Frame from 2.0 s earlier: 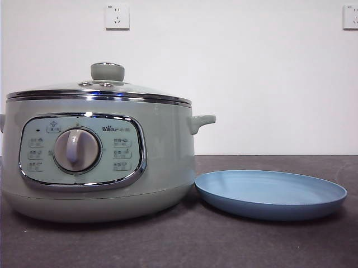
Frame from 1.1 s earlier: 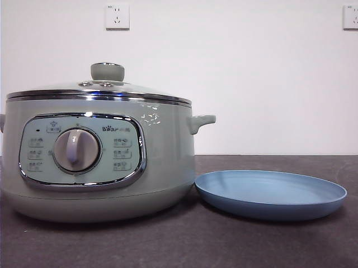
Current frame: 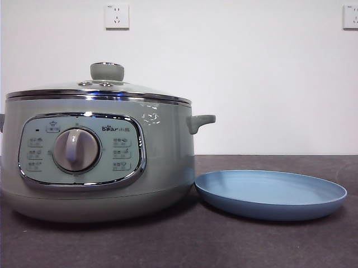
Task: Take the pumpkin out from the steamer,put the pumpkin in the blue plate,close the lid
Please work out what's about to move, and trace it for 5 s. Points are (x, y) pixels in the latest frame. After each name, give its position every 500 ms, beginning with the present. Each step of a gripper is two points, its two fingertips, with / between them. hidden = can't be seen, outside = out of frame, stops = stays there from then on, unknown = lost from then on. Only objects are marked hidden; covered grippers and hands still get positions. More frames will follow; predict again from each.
glass lid with knob: (100, 90) (100, 90) (100, 90) (100, 90) (100, 90) (95, 80) (74, 33) hidden hidden hidden hidden
left gripper: outside (33, 2)/(60, 0) (70, 39)/(100, 21) (95, 78)/(126, 67) (97, 81)/(129, 74) (92, 68)/(119, 65) (68, 19)/(94, 14) outside outside outside outside
right gripper: outside (342, 0)/(345, 2) (343, 0)/(346, 4) (343, 1)/(346, 6) (344, 1)/(347, 6) (335, 2)/(343, 10) (280, 1)/(310, 26) (197, 7)/(238, 46) (111, 46)/(160, 71) (74, 122)/(123, 129) (76, 148)/(117, 154)

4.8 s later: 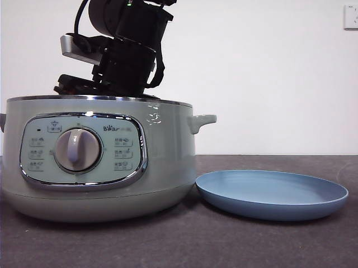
glass lid with knob: hidden hidden hidden hidden (39, 0) (44, 1) (65, 27) (90, 67) (100, 86) (101, 90) (100, 90)
orange toy pumpkin: hidden hidden hidden (284, 87) (275, 158) (276, 178) stops
left gripper: outside outside outside outside outside outside (75, 30)/(105, 30) (86, 52)/(115, 51) (97, 74)/(125, 72) (98, 79)/(125, 76) (83, 49)/(116, 39)
right gripper: (76, 148)/(117, 154) outside outside (252, 92)/(308, 84) (244, 163)/(293, 155) (241, 160)/(291, 159) (249, 82)/(301, 92) (266, 16)/(318, 32) (274, 5)/(326, 21) (274, 5)/(326, 21) (276, 8)/(329, 24)

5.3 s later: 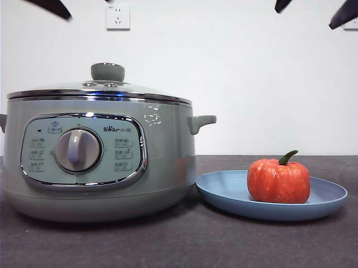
left gripper: (70, 18)/(109, 1) (17, 29)/(22, 29) (12, 41)/(16, 37) outside outside outside outside outside outside outside outside
right gripper: (278, 12)/(332, 27) (320, 31)/(323, 33) (343, 47)/(346, 52) (344, 51)/(347, 56) (344, 51)/(347, 56) (345, 51)/(347, 56) (345, 52)/(347, 57) (345, 53)/(348, 58) (345, 53)/(348, 58) outside outside

